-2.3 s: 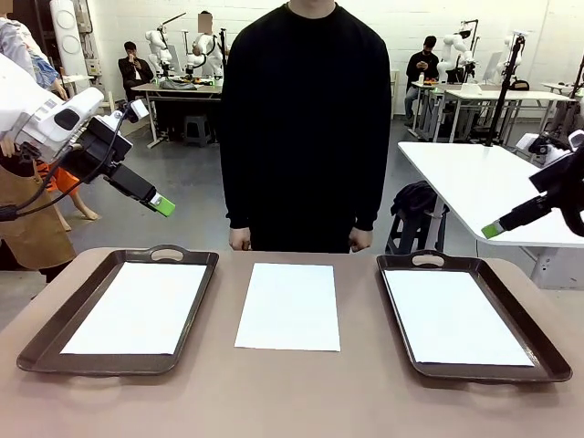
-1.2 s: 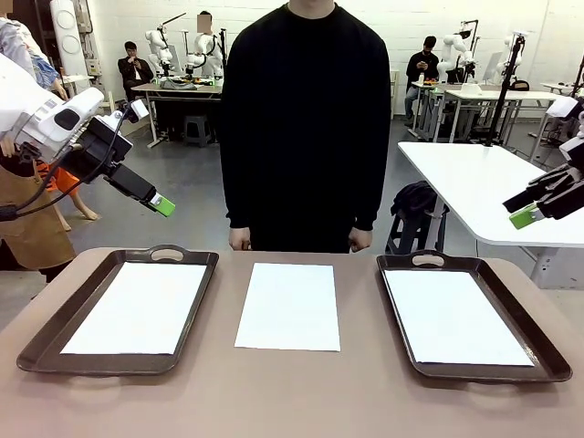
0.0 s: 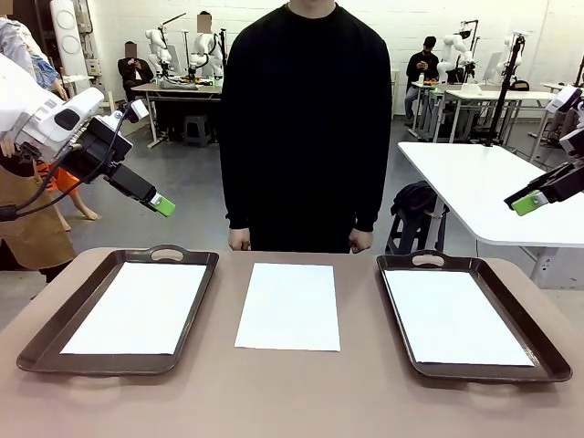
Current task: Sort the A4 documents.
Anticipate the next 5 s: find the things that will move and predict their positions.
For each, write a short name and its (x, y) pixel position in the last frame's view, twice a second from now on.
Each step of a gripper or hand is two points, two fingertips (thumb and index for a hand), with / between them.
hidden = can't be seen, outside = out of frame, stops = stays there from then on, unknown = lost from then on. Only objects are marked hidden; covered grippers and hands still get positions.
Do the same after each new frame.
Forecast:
white A4 sheet: (290, 306) (290, 306) (293, 303) (298, 297) (283, 274) (280, 249) (274, 248) (289, 246) (291, 248) stops
hand on the left: (245, 249)/(241, 254) (240, 232)/(242, 238) (248, 249)/(246, 259) (269, 264)/(260, 269) (249, 244)/(246, 251) (245, 220)/(238, 227) (245, 224)/(235, 230) (255, 227)/(247, 233) stops
hand on the right: (350, 245)/(355, 252) (343, 222)/(348, 230) (336, 243)/(342, 260) (326, 252)/(337, 271) (318, 245)/(328, 265) (316, 224)/(327, 229) (314, 222)/(323, 227) (326, 224)/(334, 230) (329, 224)/(338, 229) (330, 226)/(339, 230) (339, 228)/(350, 234)

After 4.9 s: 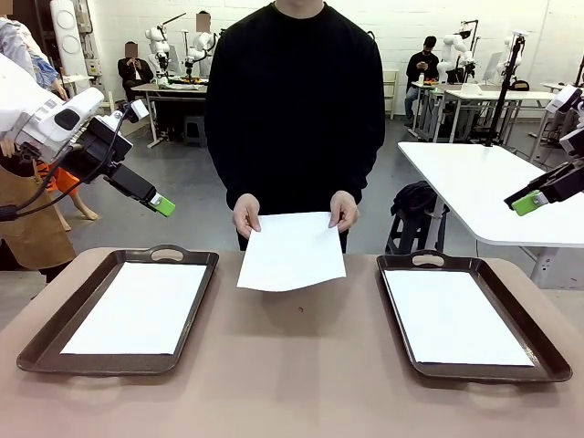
white A4 sheet: (293, 251) (287, 248) (274, 249) (278, 236) (284, 229) (283, 224) (282, 224) (288, 221) (297, 221) (301, 220) (302, 219)
hand on the left: (259, 230)/(250, 236) (250, 230)/(242, 235) (239, 230)/(230, 235) (245, 220)/(236, 223) (252, 214)/(242, 217) (251, 210)/(241, 214) (249, 210)/(240, 213) (253, 208)/(243, 211) (258, 206)/(248, 211) stops
hand on the right: (330, 226)/(339, 231) (376, 233)/(397, 248) (427, 242)/(458, 253) (430, 243)/(462, 255) (426, 241)/(457, 255) stops
robot's right gripper: (508, 207)/(514, 211) (508, 207)/(514, 211) (508, 207)/(514, 211) (508, 207)/(514, 211) (507, 207)/(514, 211) (478, 232)/(483, 228) (426, 258)/(428, 235) (380, 261)/(380, 228) (352, 249)/(351, 215) (334, 236)/(336, 199) (326, 238)/(329, 203)

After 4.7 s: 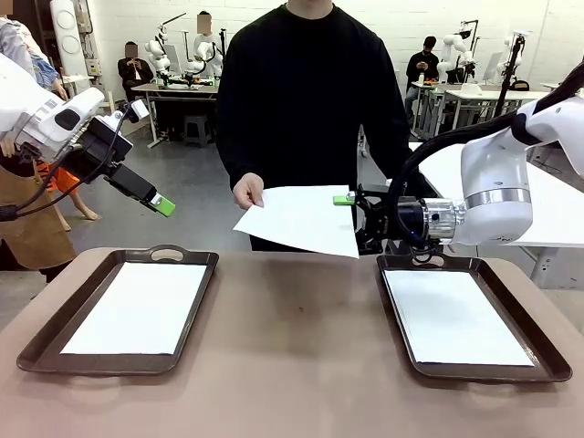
white A4 sheet: (302, 219) (302, 219) (303, 218) (305, 223) (308, 230) (315, 234) (322, 235) (321, 234) (335, 235) (375, 241) (426, 270)
hand on the left: (261, 205)/(252, 210) (261, 205)/(252, 210) (262, 205)/(253, 210) (259, 209)/(257, 212) (254, 214)/(262, 214) (254, 230)/(259, 231) (256, 249)/(247, 254) (252, 249)/(244, 254) stops
robot's right gripper: (330, 239)/(332, 202) (325, 235)/(327, 206) (323, 227)/(324, 214) (324, 221)/(324, 219) (323, 218)/(323, 218) (324, 219)/(324, 219) (325, 218)/(325, 218) (325, 218)/(325, 218) (325, 218)/(325, 218) (389, 223)/(389, 223) (420, 252)/(420, 252)

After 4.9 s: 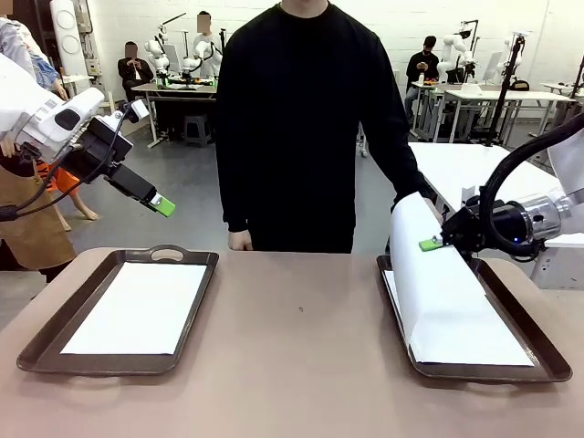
white A4 sheet: (427, 269) (420, 272) (421, 301) (441, 296) (449, 315) (453, 317) stops
hand on the right: (421, 235)/(451, 252) (421, 235)/(452, 251) (422, 233)/(453, 251) (422, 236)/(453, 252) (423, 238)/(453, 252) (424, 238)/(455, 252) (425, 238)/(456, 252) (425, 238)/(456, 252) (402, 240)/(424, 251) (379, 241)/(392, 251) (356, 243)/(360, 250)
robot's right gripper: (420, 248)/(420, 248) (424, 252)/(424, 252) (432, 284)/(432, 284) (458, 284)/(458, 284) (465, 302)/(465, 302) (466, 305)/(466, 304) (471, 305)/(471, 305) (471, 305)/(468, 301) (486, 306)/(471, 294) (507, 308)/(479, 294) (510, 304)/(480, 292)

